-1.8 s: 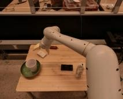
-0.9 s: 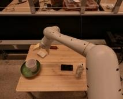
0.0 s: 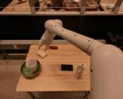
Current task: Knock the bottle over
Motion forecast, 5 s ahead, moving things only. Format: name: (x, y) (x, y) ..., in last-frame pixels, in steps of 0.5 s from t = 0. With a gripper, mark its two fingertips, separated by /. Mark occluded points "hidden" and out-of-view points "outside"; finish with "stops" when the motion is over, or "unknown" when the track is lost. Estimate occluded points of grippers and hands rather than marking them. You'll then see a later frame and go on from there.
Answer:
robot's right gripper: (46, 50)/(38, 48) (47, 50)/(39, 48) (47, 50)/(39, 48) (46, 50)/(37, 48) (45, 52)/(37, 49) (42, 51)/(33, 49) (41, 51)/(32, 49) (41, 50)/(32, 48) (42, 52)/(32, 50) (40, 53)/(30, 51) (40, 54)/(30, 52)

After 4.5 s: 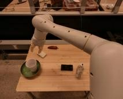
robot's right gripper: (40, 53)/(30, 51) (40, 54)/(30, 52) (40, 54)/(30, 52) (40, 54)/(30, 52) (41, 55)/(31, 53) (41, 56)/(31, 55) (45, 56)/(30, 54) (44, 56)/(37, 55) (42, 56)/(36, 55) (48, 58)/(42, 57) (51, 57)/(45, 55)

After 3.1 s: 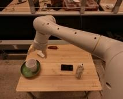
robot's right gripper: (44, 57)/(29, 54) (44, 56)/(37, 55) (43, 56)/(37, 55) (49, 58)/(42, 57) (51, 57)/(45, 55) (51, 56)/(44, 54) (53, 58)/(46, 56) (59, 60)/(52, 57) (58, 57)/(52, 54) (60, 61)/(53, 59) (58, 61)/(52, 58)

